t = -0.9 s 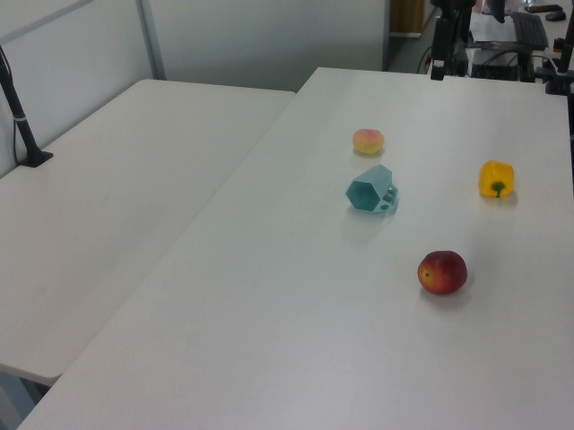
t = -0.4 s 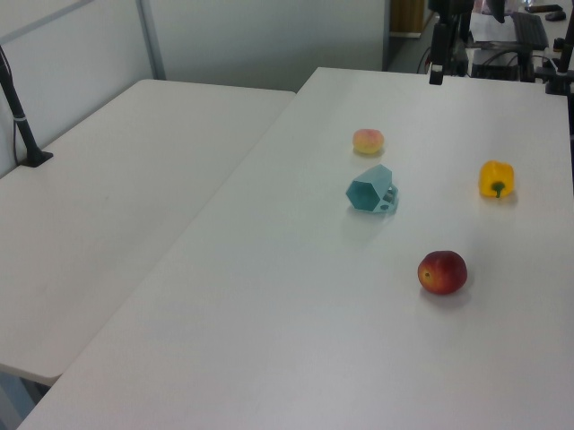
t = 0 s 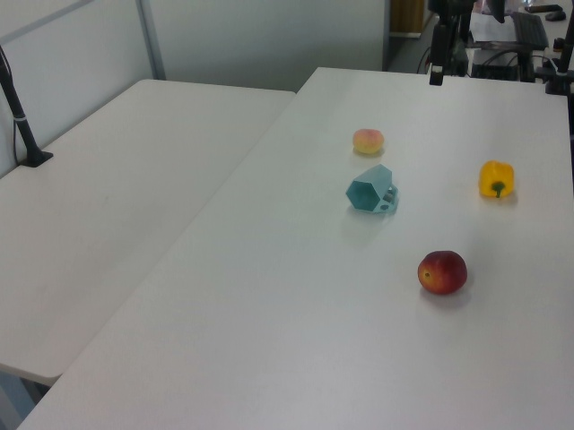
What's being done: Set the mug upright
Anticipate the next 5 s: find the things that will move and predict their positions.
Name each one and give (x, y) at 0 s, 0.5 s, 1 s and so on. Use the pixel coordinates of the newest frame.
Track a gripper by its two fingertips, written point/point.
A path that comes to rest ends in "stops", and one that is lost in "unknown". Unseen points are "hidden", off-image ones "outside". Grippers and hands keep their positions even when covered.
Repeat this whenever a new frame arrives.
teal faceted mug: (372, 190) (372, 190) (372, 190) (372, 190) (372, 190) (373, 190) (375, 189) (379, 182) (383, 171) (387, 159) (389, 161)
gripper: (442, 69)/(434, 84) (435, 78)/(426, 97) (412, 108)/(393, 137) (377, 141)/(356, 172) (368, 161)/(349, 193) (372, 162)/(355, 195) (386, 162)/(372, 194) (384, 163)/(377, 178) (386, 164)/(385, 167) (389, 150)/(387, 152) (389, 158)/(389, 160)

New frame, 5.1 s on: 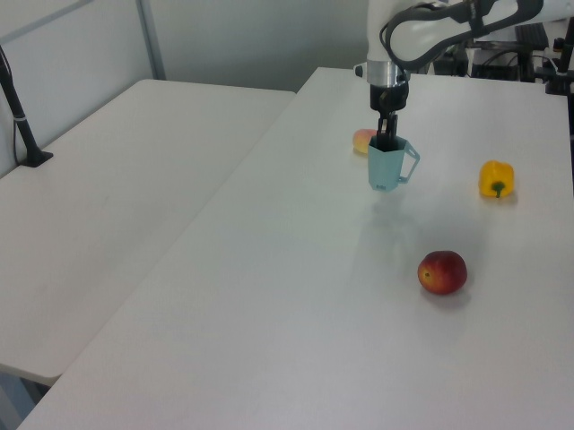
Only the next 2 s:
teal faceted mug: (389, 163) (380, 176) (376, 181) stops
gripper: (388, 163)/(387, 164) (379, 172)/(377, 176) (372, 147)/(366, 161) (402, 75)/(387, 84) (449, 50)/(430, 58)

